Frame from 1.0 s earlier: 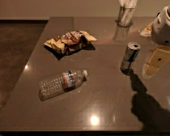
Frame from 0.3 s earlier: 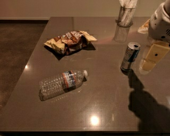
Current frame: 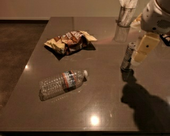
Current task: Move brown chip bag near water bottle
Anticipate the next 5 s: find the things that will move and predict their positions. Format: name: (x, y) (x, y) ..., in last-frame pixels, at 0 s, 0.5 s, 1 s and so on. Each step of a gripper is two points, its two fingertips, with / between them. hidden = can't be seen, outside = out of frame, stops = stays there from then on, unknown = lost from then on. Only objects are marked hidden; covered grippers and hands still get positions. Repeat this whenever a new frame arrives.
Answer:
brown chip bag: (70, 43) (70, 43) (70, 43) (70, 43) (70, 43) (70, 43) (69, 43) (70, 44) (73, 45) (74, 51) (74, 55)
robot gripper: (134, 64)/(131, 25) (118, 53)/(118, 20) (102, 49)/(104, 19) (90, 51)/(93, 25) (85, 50)/(88, 28) (82, 49)/(85, 30) (83, 46)/(85, 35) (84, 45)/(85, 39) (86, 45)/(88, 40) (89, 51)/(90, 45) (90, 55)/(91, 49)

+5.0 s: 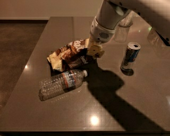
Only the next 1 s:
brown chip bag: (74, 55) (73, 58) (72, 60)
robot gripper: (90, 55)/(91, 49) (88, 58)/(89, 51) (87, 62)/(88, 49)

